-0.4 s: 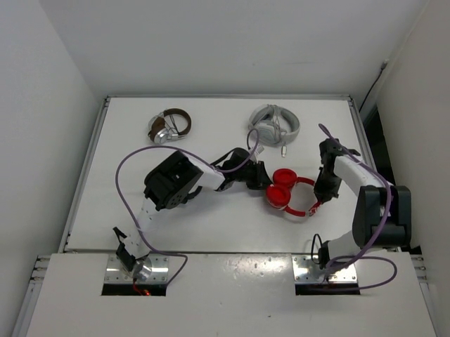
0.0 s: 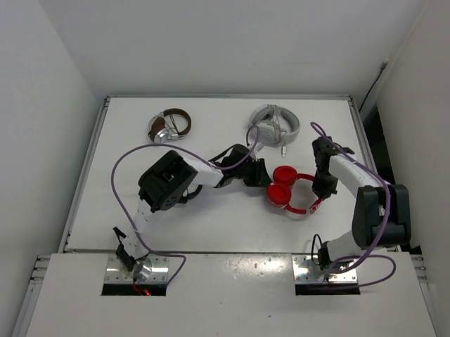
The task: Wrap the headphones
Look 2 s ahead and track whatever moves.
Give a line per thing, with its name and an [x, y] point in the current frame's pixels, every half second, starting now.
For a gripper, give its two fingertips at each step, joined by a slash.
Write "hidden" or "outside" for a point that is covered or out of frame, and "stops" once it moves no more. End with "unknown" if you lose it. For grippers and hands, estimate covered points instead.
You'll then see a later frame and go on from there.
robot's left gripper: [269, 187]/[273, 187] [250, 188]/[258, 189] [245, 176]/[255, 180] [220, 148]/[240, 158] [174, 156]/[197, 160]
robot's right gripper: [323, 198]/[323, 198] [320, 197]/[322, 197] [310, 190]/[326, 193] [306, 165]/[333, 163] [316, 166]/[342, 161]

